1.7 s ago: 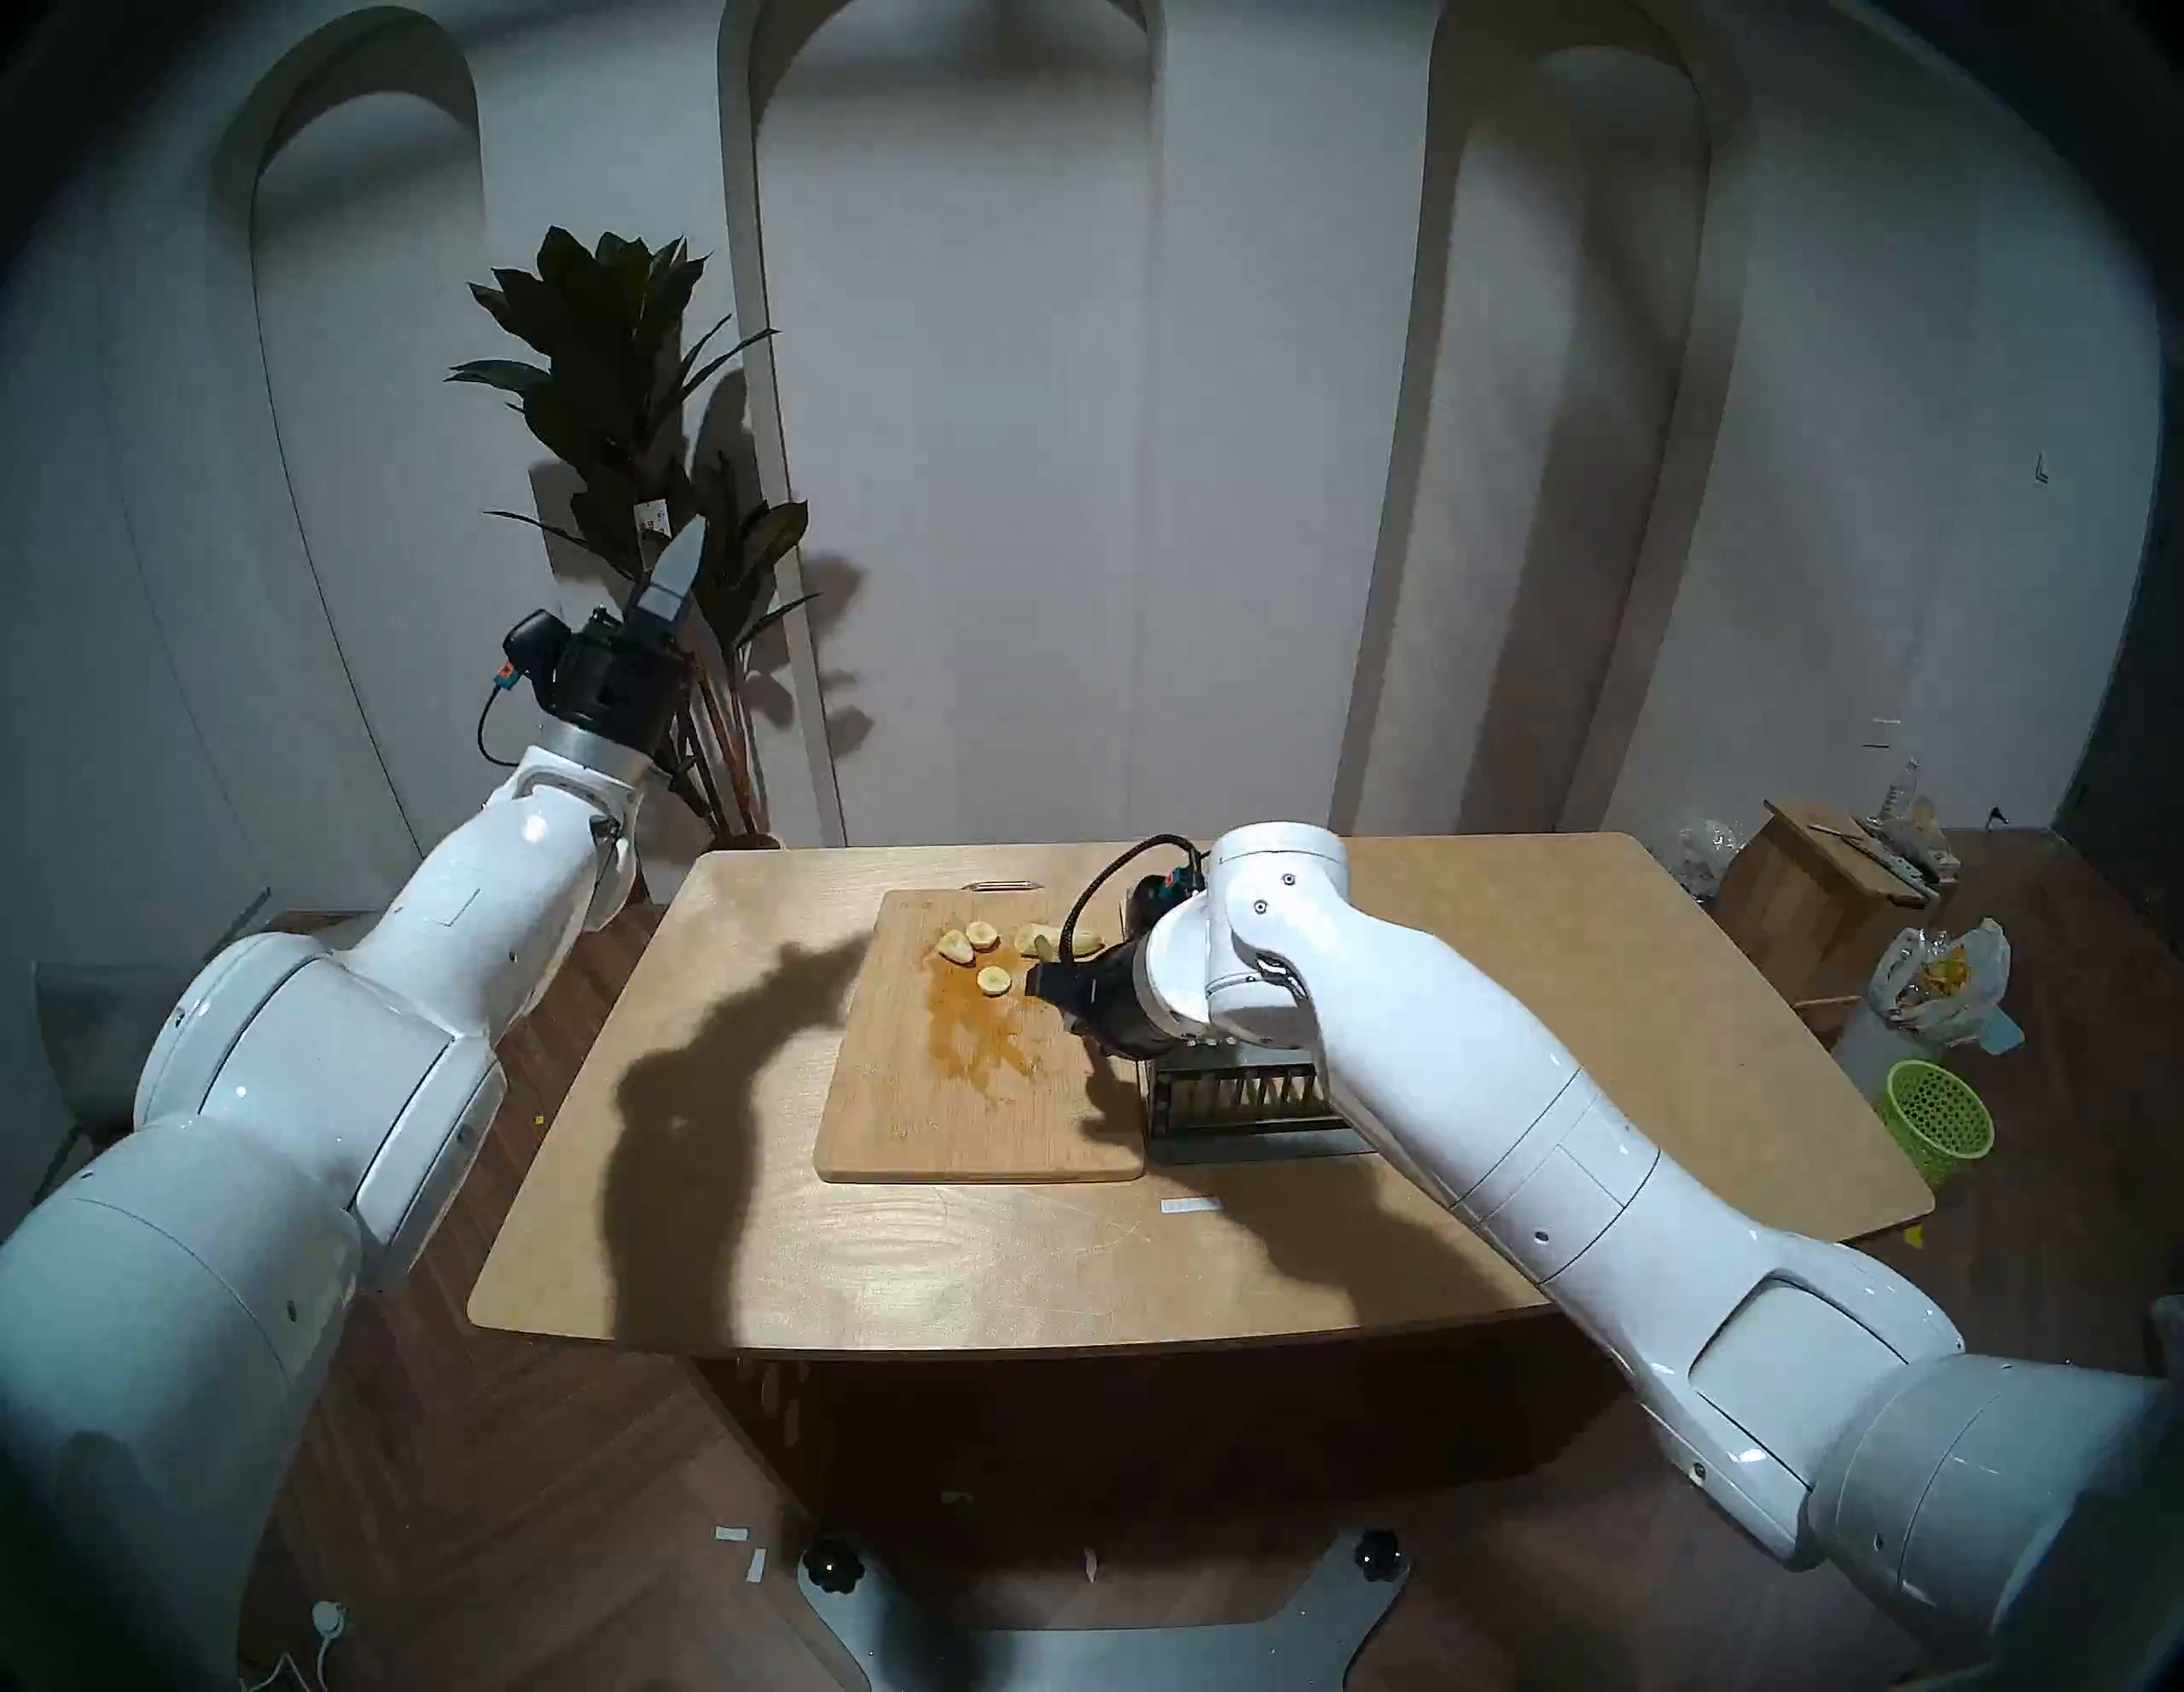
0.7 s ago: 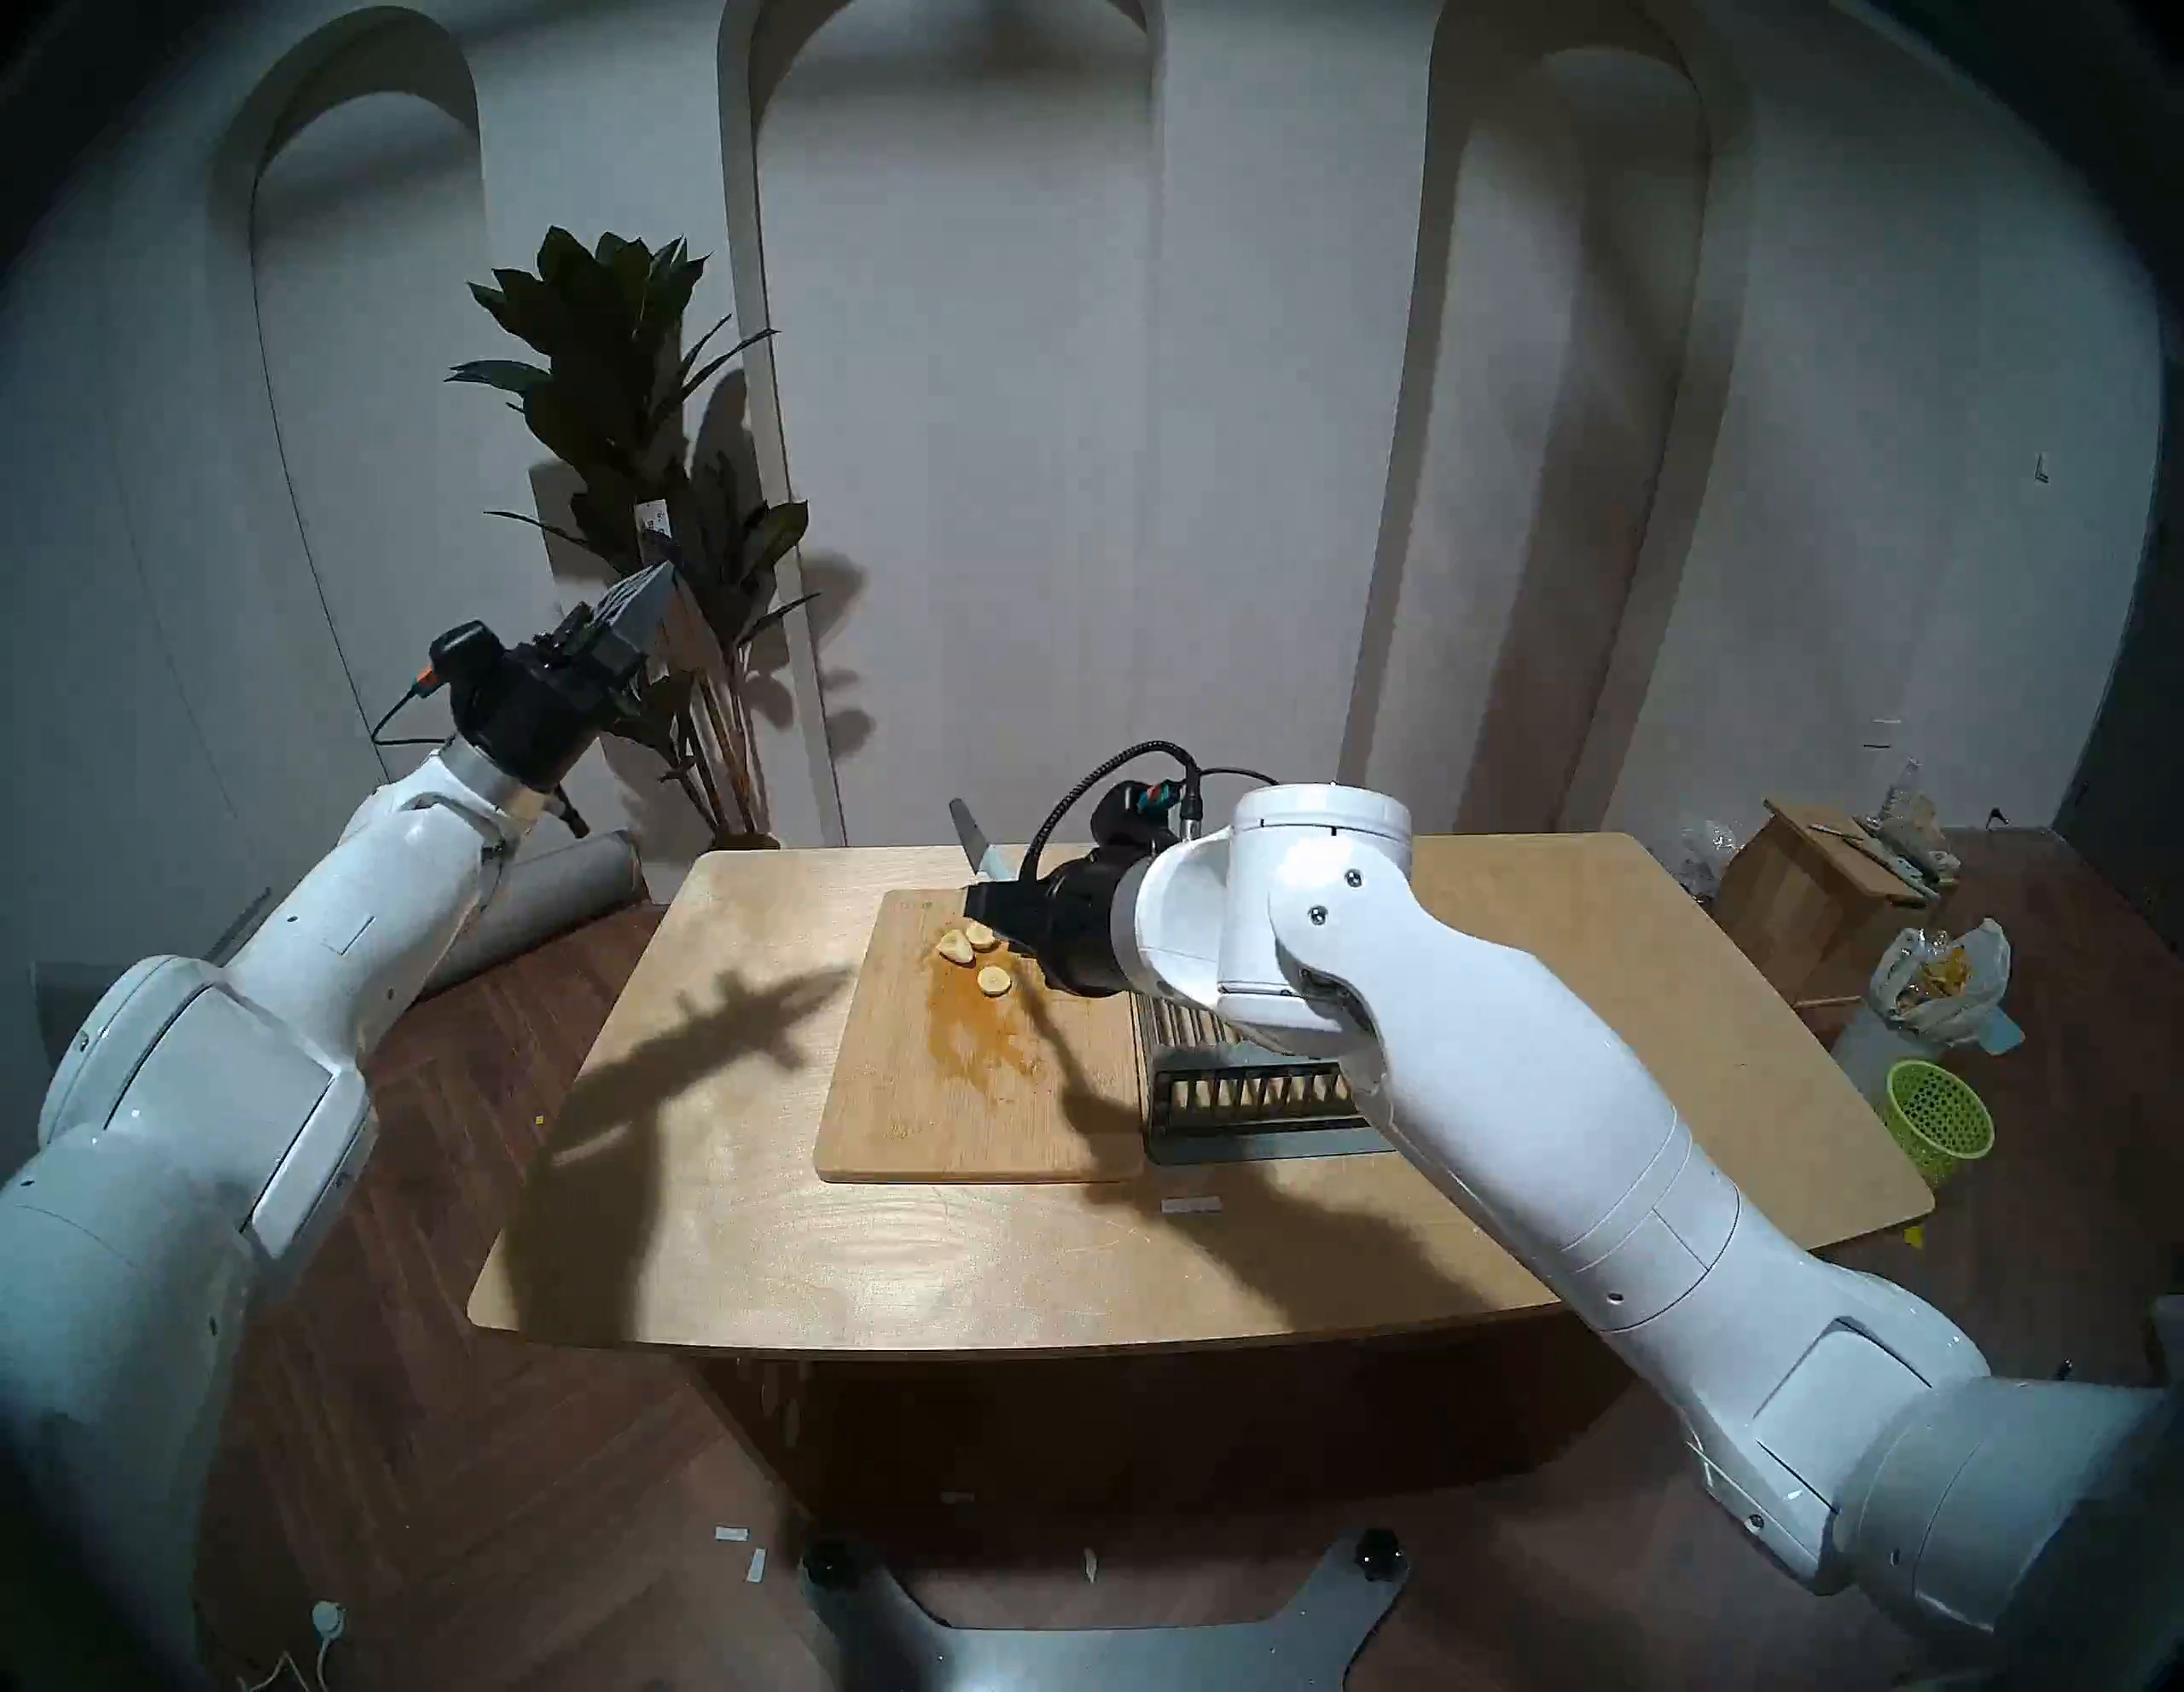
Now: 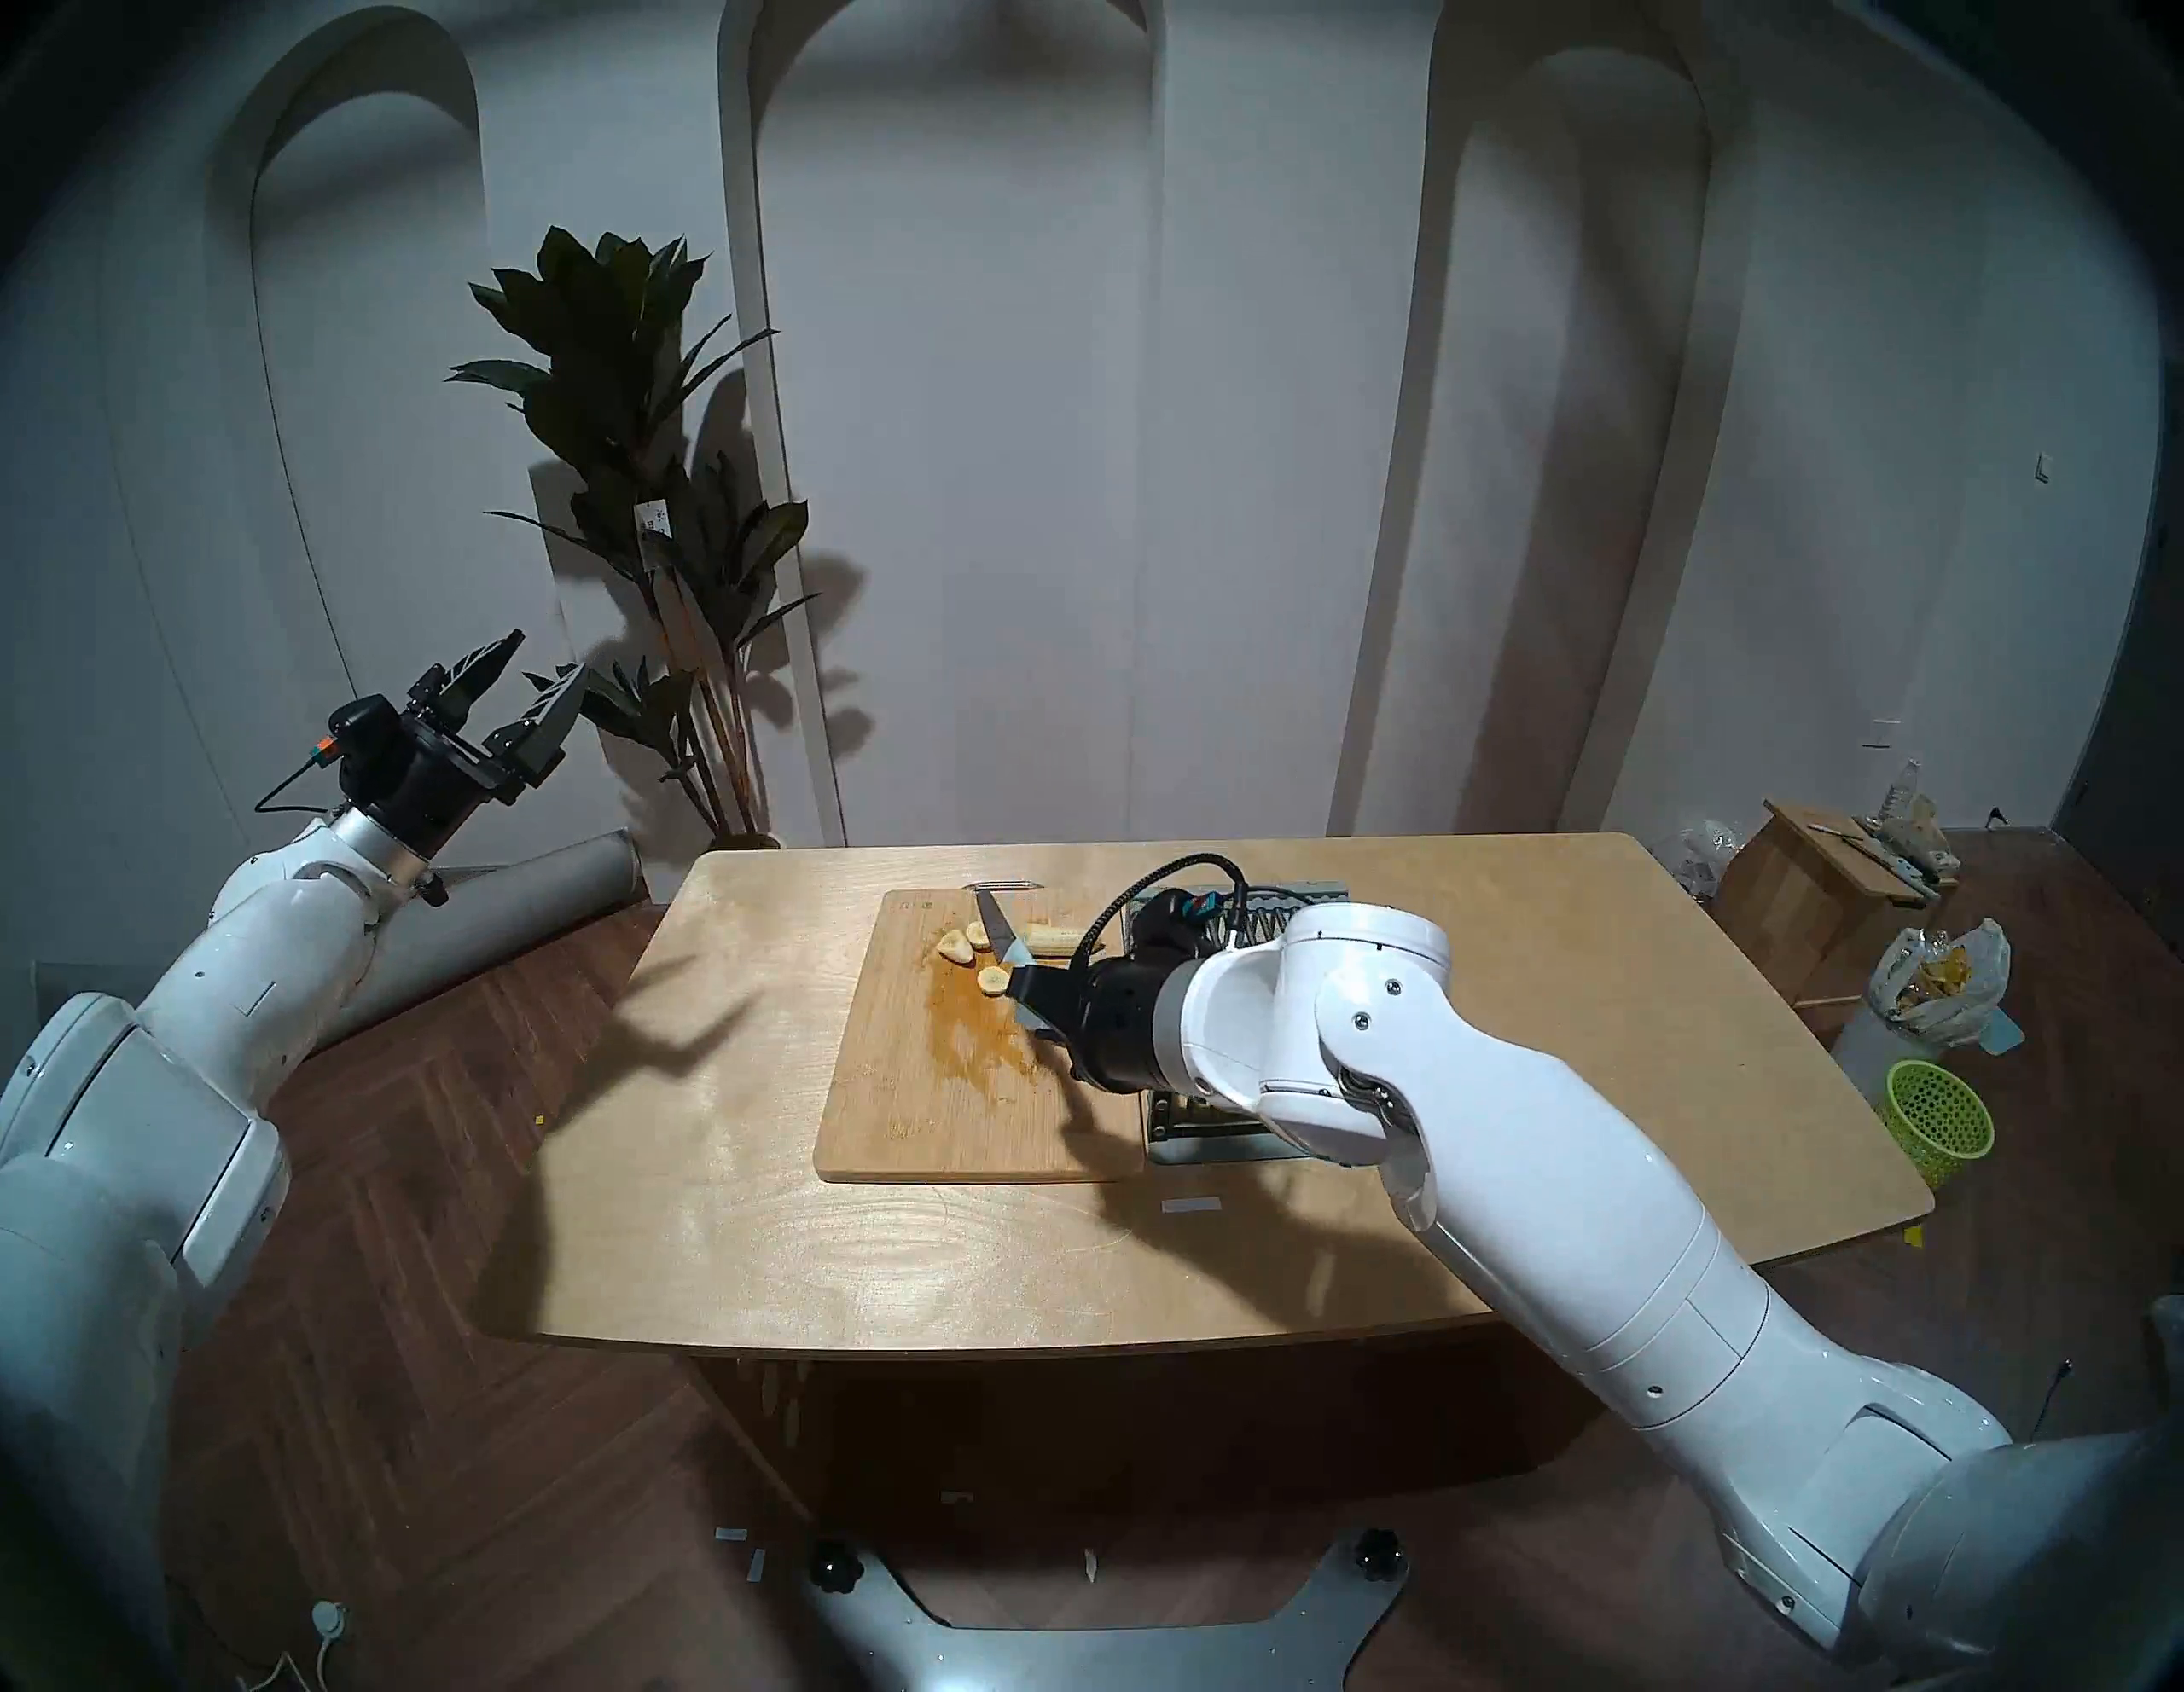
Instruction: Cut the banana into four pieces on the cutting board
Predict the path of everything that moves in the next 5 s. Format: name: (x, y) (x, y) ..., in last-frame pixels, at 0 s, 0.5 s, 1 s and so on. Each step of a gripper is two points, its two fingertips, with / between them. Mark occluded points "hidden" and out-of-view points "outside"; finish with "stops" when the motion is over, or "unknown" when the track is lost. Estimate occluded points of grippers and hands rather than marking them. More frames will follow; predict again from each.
knife with light blue handle: (1017, 962) (1017, 1008) (1022, 1042) (1004, 1050) (976, 1061) (971, 1071) (972, 1089) (976, 1098) (985, 1098) (995, 1107) (1006, 1112)
robot's left gripper: (500, 643)/(561, 674) (525, 682)/(588, 720) (547, 752)/(610, 797) (540, 788)/(605, 837) (533, 751)/(601, 805) (552, 688)/(624, 750) (576, 646)/(650, 720) (598, 635)/(668, 724) (620, 632)/(686, 736) (628, 591)/(695, 705) (628, 553)/(699, 660)
robot's right gripper: (1007, 1028)/(1005, 1027) (1001, 1080)/(998, 1078) (1005, 1096)/(1002, 1094) (975, 1091)/(973, 1088) (937, 1097)/(936, 1095) (928, 1110)/(927, 1108) (941, 1113)/(940, 1110) (943, 1124)/(934, 1096) (972, 1144)/(942, 1057) (980, 1168)/(936, 1083) (993, 1166)/(932, 1087)

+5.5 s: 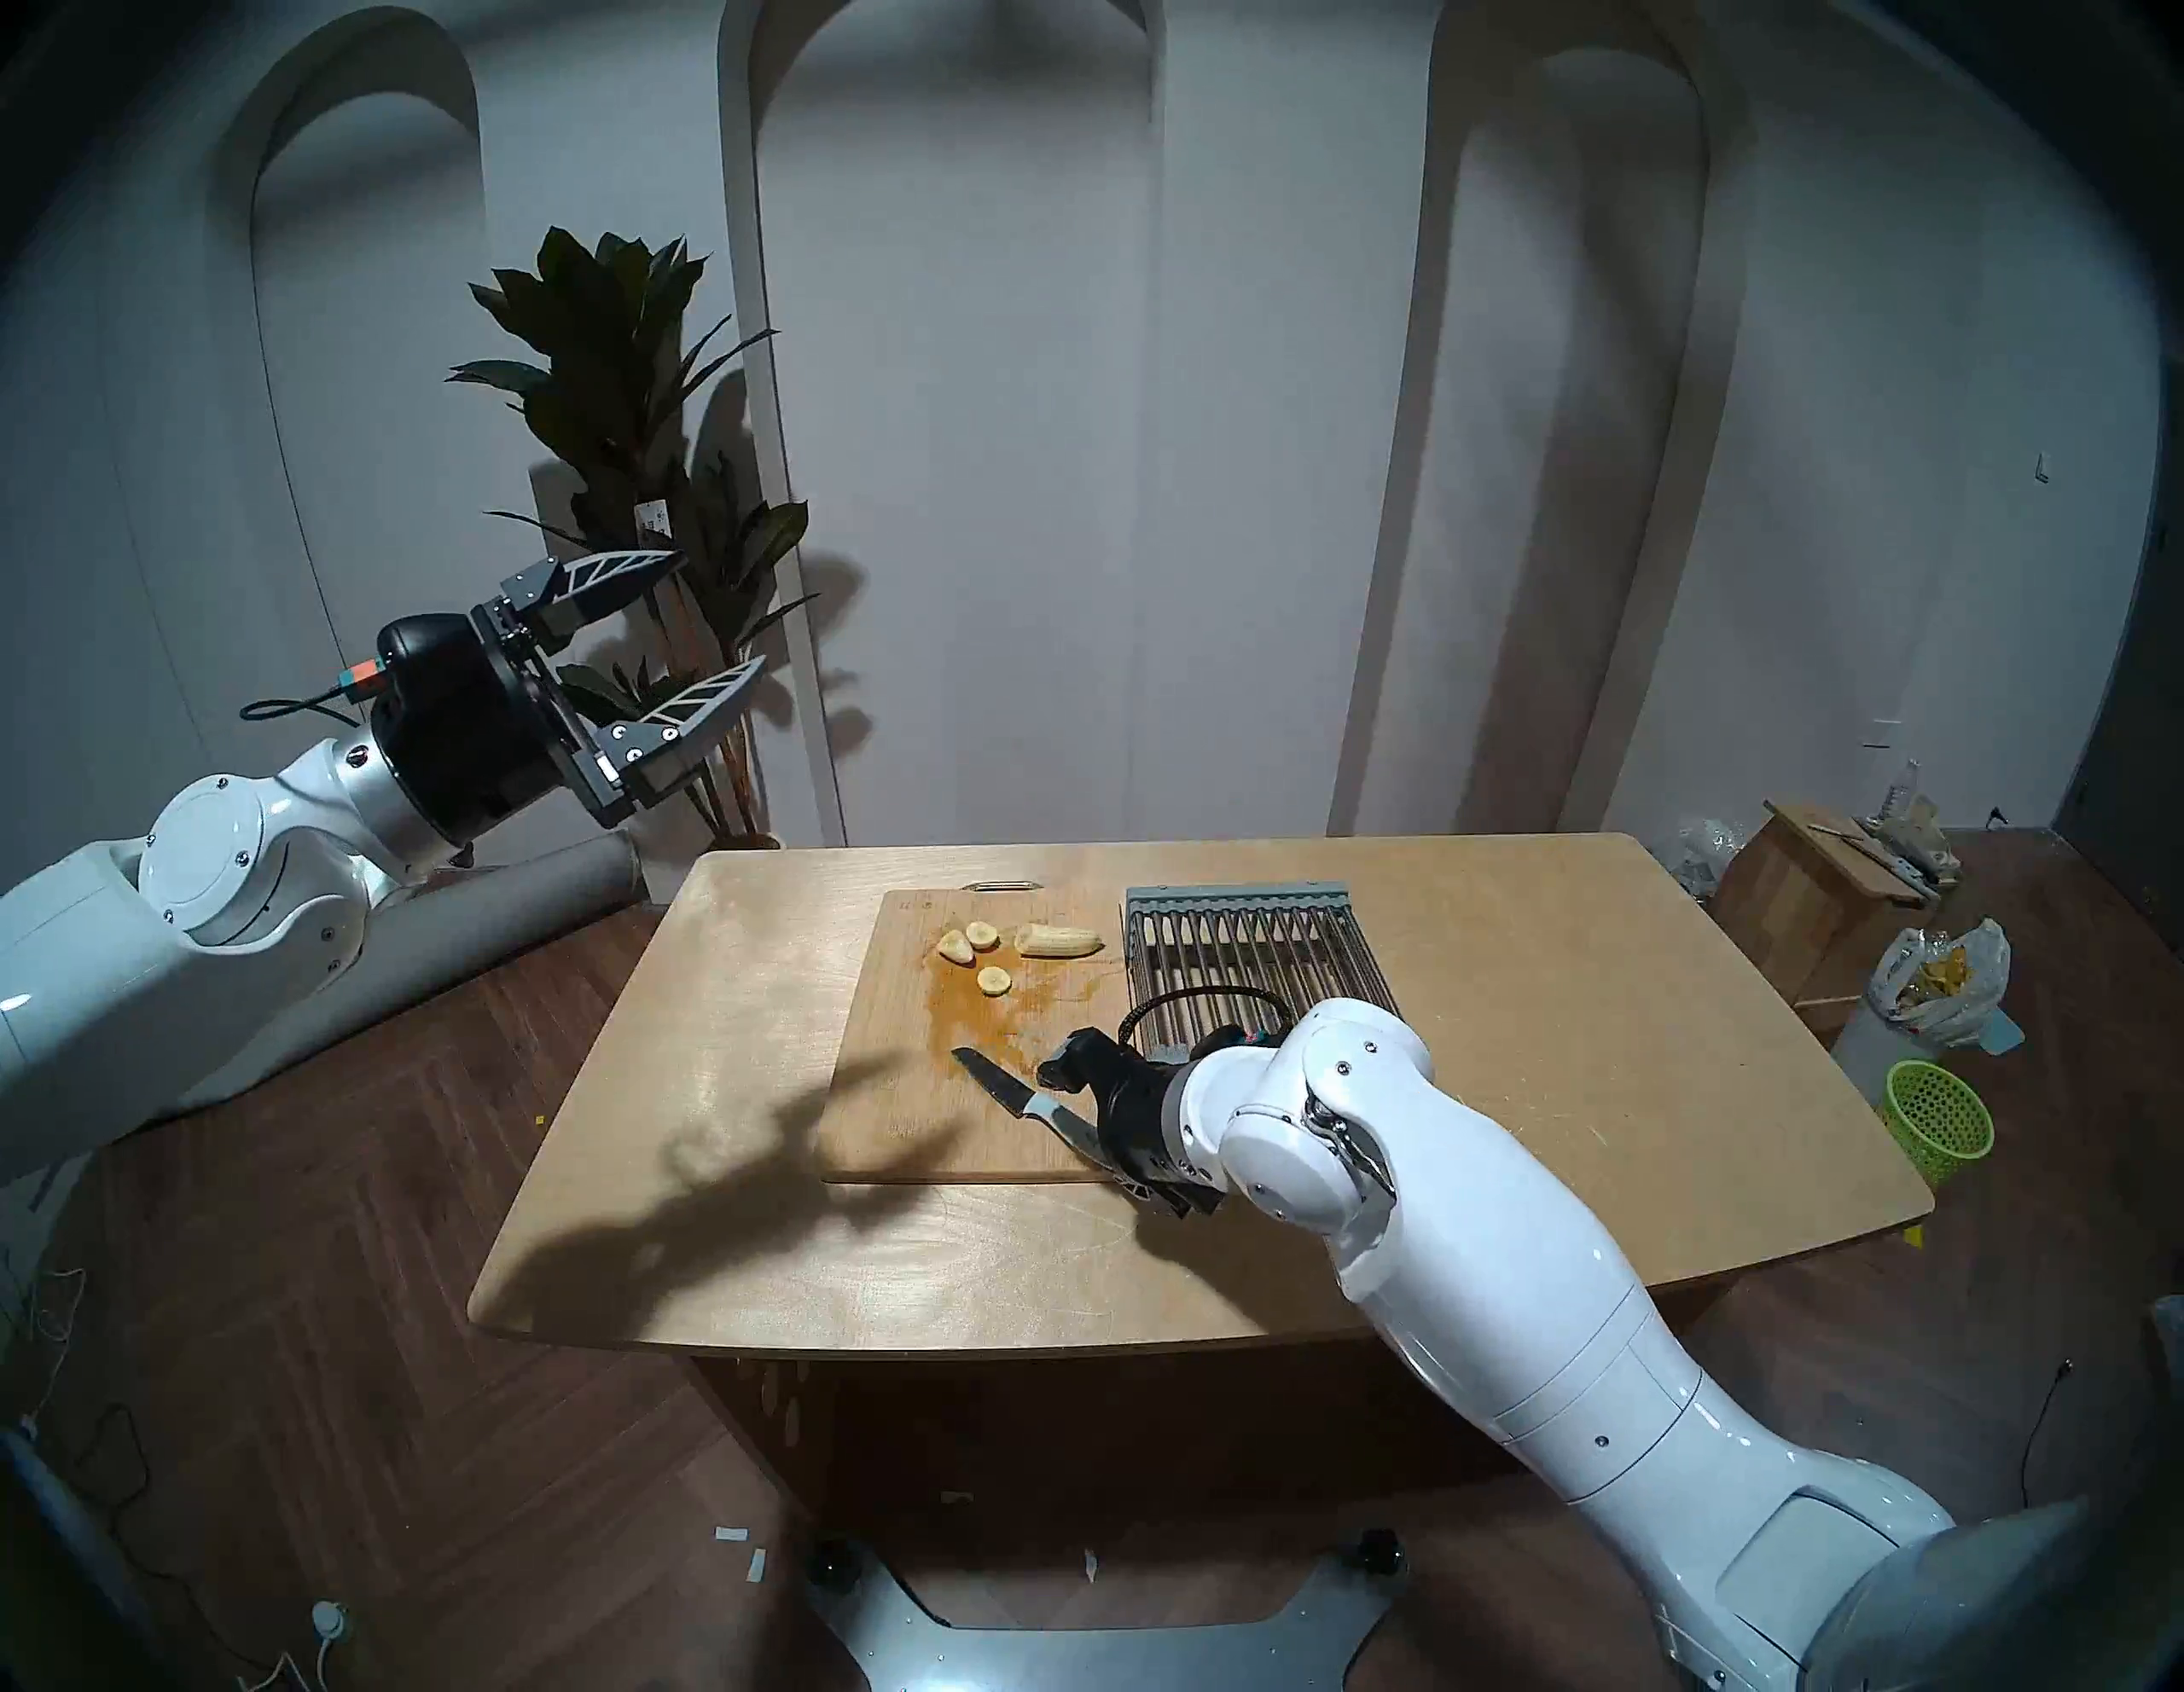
robot's left gripper: (671, 570)/(747, 665) (665, 619)/(753, 696) (635, 575)/(736, 643) (633, 541)/(743, 608) (598, 491)/(716, 548) (487, 444)/(616, 469) (479, 555)/(604, 561) (490, 664)/(611, 657) (515, 732)/(633, 717) stops
robot's right gripper: (1094, 1168)/(1031, 1091) (1087, 1158)/(1018, 1084) (1076, 1201)/(996, 1131) (1072, 1203)/(989, 1127) (1067, 1075)/(974, 1004) (1242, 931)/(1138, 886) (1438, 822)/(1330, 797) (1633, 776)/(1520, 759) (1735, 807)/(1628, 792) (1780, 891)/(1679, 883) (1844, 871)/(1749, 864)

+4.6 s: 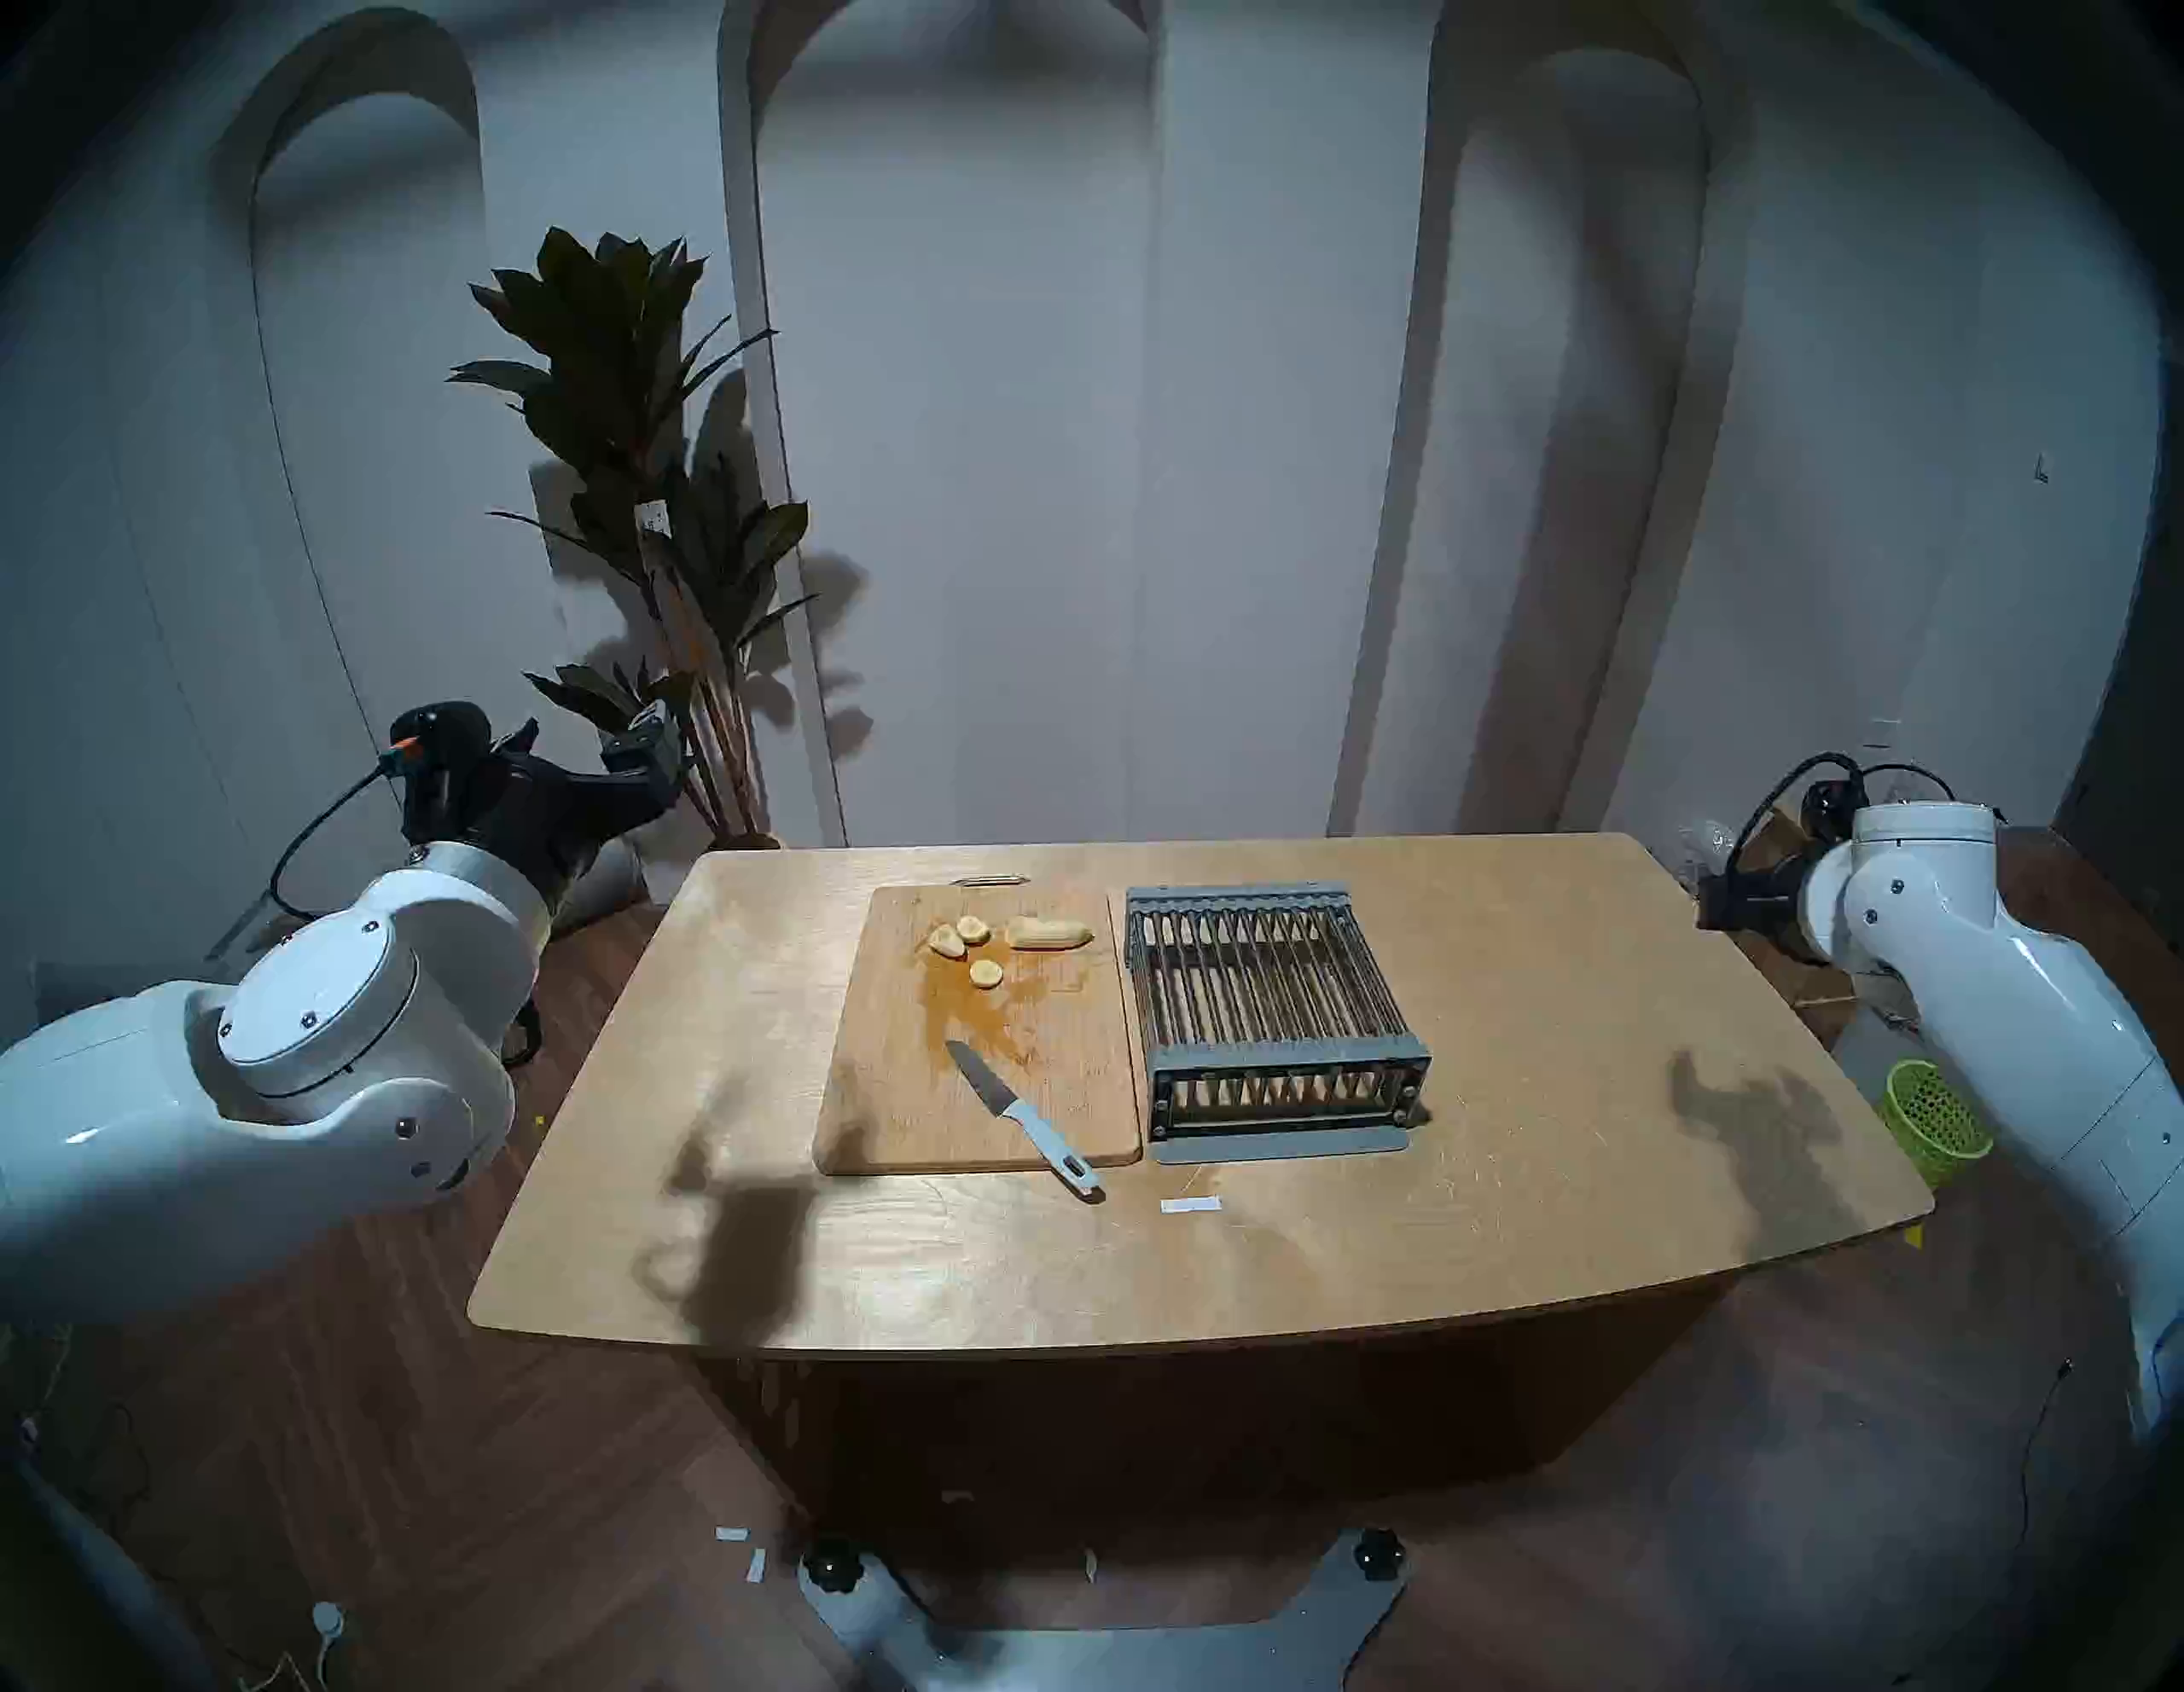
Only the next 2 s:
robot's right gripper: (1805, 905)/(1705, 902) (1822, 852)/(1729, 840) (1677, 800)/(1598, 775) (1594, 801)/(1520, 794) (1588, 789)/(1515, 817)

